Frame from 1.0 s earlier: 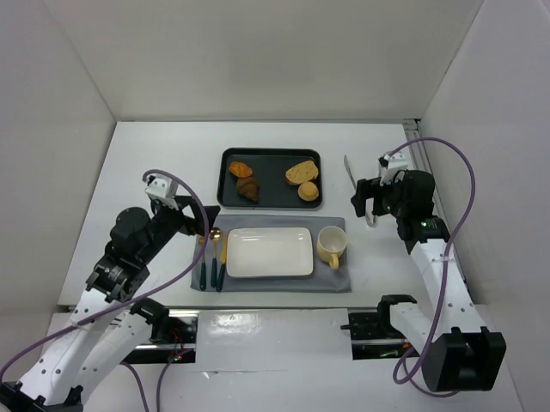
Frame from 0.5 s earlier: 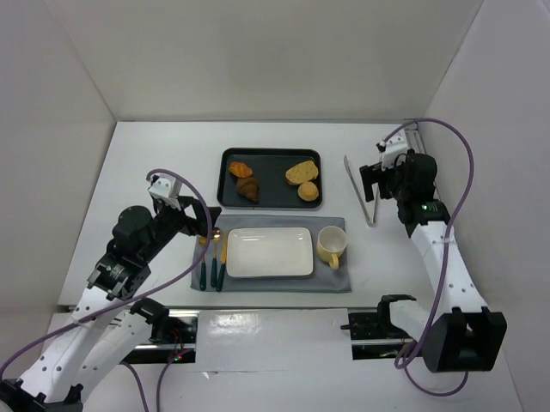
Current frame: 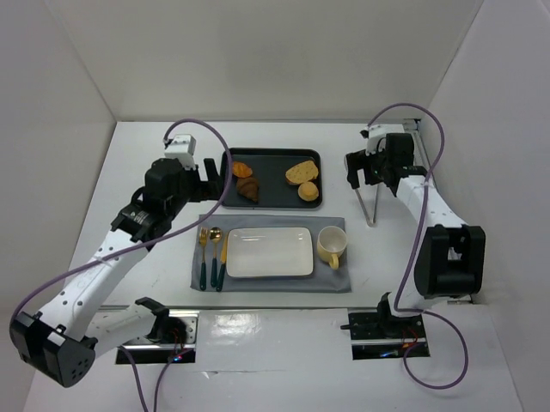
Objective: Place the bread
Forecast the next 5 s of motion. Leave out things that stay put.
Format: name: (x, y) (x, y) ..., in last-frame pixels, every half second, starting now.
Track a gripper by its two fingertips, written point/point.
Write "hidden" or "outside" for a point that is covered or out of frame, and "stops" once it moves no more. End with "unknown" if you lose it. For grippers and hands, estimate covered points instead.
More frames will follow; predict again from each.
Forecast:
metal tongs: (365, 190) (365, 190) (365, 189) (364, 188) (363, 186) (354, 176) (345, 166) (337, 174) (334, 181) (333, 191) (332, 196)
robot's left gripper: (192, 178)/(221, 179) (194, 185)/(223, 187) stops
robot's right gripper: (349, 178)/(374, 169) (355, 189)/(381, 183) (357, 196)/(382, 191) (356, 199)/(378, 196) (363, 197)/(374, 196) (368, 194)/(372, 194) (348, 171)/(357, 166) (336, 183)/(346, 176) (336, 191)/(349, 179) (336, 206)/(348, 195) (335, 206)/(347, 196)

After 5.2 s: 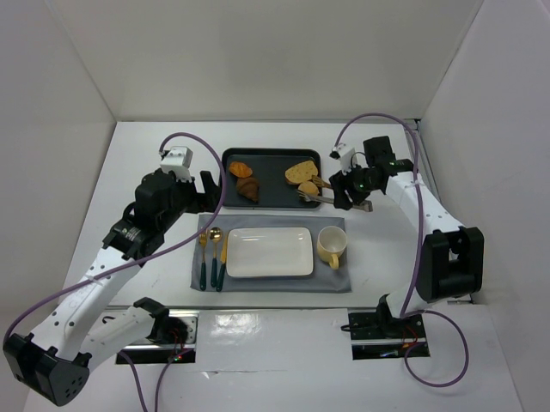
round bread bun: (308, 191) (307, 190) (305, 187) (298, 186) (268, 233) (269, 257) (276, 261) stops
metal tongs: (332, 195) (331, 195) (331, 196) (328, 193) (307, 229) (304, 249) (306, 245) (313, 199) (382, 175) (383, 192) (383, 203)
robot's right gripper: (335, 205)/(347, 195) (335, 203)/(348, 193) (336, 205)/(342, 200) (336, 194)/(342, 188) (316, 236)/(318, 228) (312, 254)/(314, 244) (312, 256)/(317, 240) (315, 210)/(323, 194) (382, 184)/(398, 180) (377, 199)/(394, 198) (376, 210)/(398, 209)

